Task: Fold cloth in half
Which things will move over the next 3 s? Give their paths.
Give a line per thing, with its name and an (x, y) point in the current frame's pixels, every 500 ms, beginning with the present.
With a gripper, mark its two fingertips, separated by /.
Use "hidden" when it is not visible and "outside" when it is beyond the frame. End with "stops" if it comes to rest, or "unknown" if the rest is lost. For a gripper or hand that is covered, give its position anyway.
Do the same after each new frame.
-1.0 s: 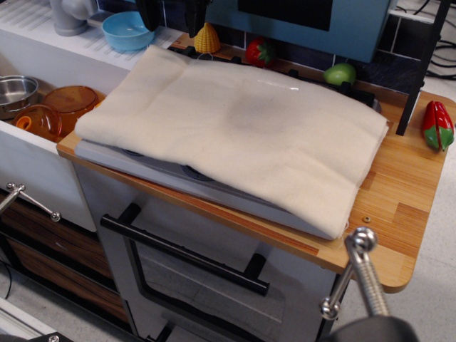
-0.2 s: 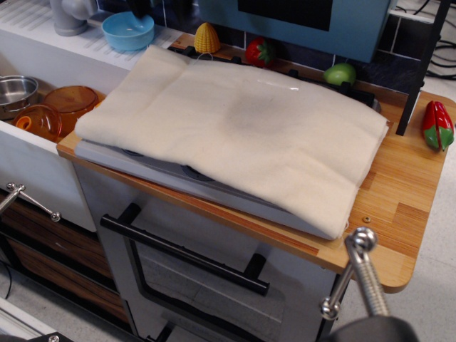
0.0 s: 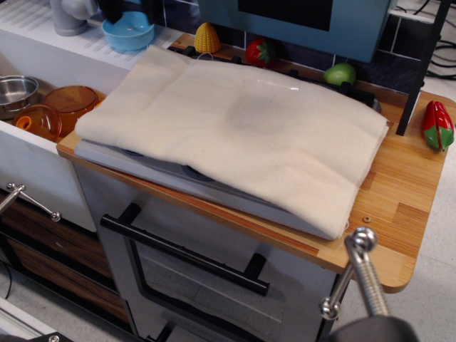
cream cloth: (241, 131) (241, 131) (241, 131) (240, 131) (234, 130) (238, 130) (258, 125)
black robot gripper: (114, 23)/(155, 28) (105, 59)/(142, 65) (98, 81)/(135, 90) (99, 83)/(136, 95) (110, 90)/(130, 98) (124, 83)/(138, 90) (187, 31)/(201, 38)

